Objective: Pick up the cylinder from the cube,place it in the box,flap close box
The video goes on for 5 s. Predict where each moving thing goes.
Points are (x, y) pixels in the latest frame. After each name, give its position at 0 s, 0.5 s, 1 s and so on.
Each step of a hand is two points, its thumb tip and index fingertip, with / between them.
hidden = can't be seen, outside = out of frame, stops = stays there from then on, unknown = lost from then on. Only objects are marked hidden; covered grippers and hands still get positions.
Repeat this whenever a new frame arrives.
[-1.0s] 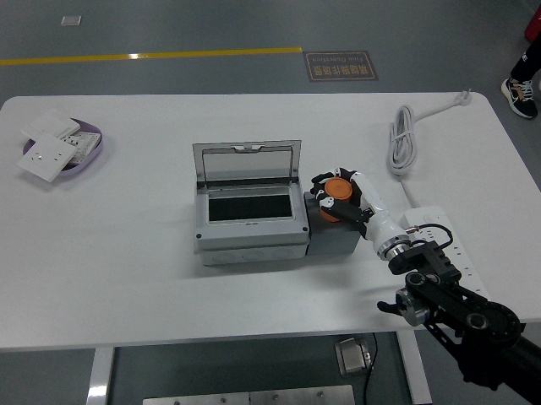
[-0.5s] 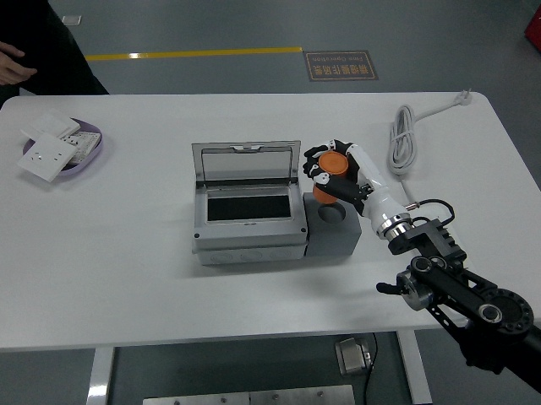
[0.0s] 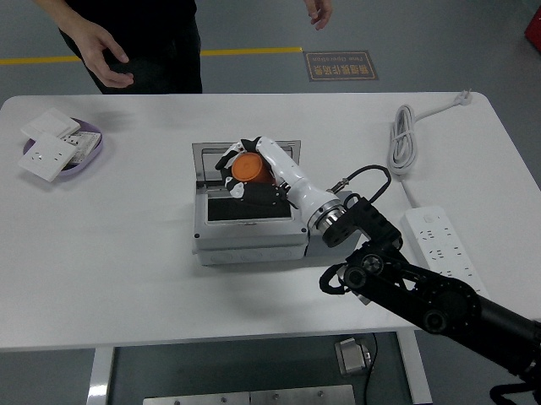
orange cylinder: (253, 172) (237, 196) (247, 205) (251, 208) hidden hidden hidden hidden hidden hidden hidden
transparent hinged box lid: (247, 163) (247, 163) (247, 163) (247, 163) (246, 163) (246, 165) (245, 169) (248, 195) (249, 201) stops
white and black robot hand: (228, 186)/(217, 167) (221, 214)/(208, 193) (232, 219)/(219, 194) (233, 220)/(220, 187) (229, 187)/(220, 149) (232, 150)/(228, 116) (236, 169)/(232, 140) (224, 224)/(219, 187) (265, 190)/(259, 160) (351, 146)/(343, 115) (414, 145)/(411, 120)
human hand on the left: (127, 60)/(133, 81) (206, 144)/(185, 186) (216, 158)/(194, 185) (218, 157)/(195, 184) (218, 157)/(195, 184) (219, 156)/(195, 184) (218, 155)/(195, 185) (213, 146)/(188, 181) (129, 55)/(125, 87) outside outside
human hand on the right: (314, 19)/(318, 29) (277, 141)/(307, 167) (280, 150)/(301, 177) (277, 146)/(301, 178) (278, 147)/(300, 178) (278, 148)/(300, 179) (279, 149)/(301, 180) (281, 149)/(304, 175) (247, 98)/(256, 109) outside outside

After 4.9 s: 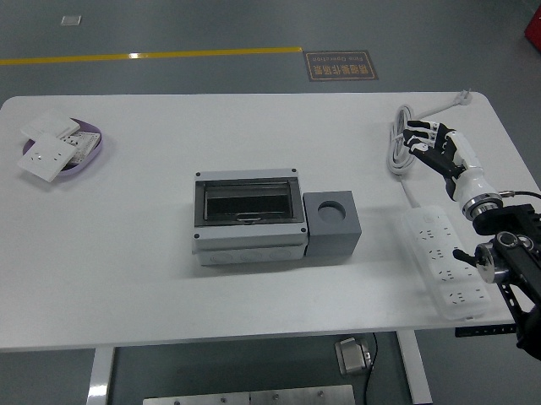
white and black robot hand: (411, 148)/(407, 123) (429, 135)/(426, 109) (439, 126)/(437, 99) (433, 123)/(430, 95) (427, 122)/(424, 92) (425, 121)/(422, 91) (425, 118)/(421, 87) (435, 115)/(432, 84) (445, 115)/(443, 83) (451, 116)/(449, 84) (448, 110)/(446, 78)

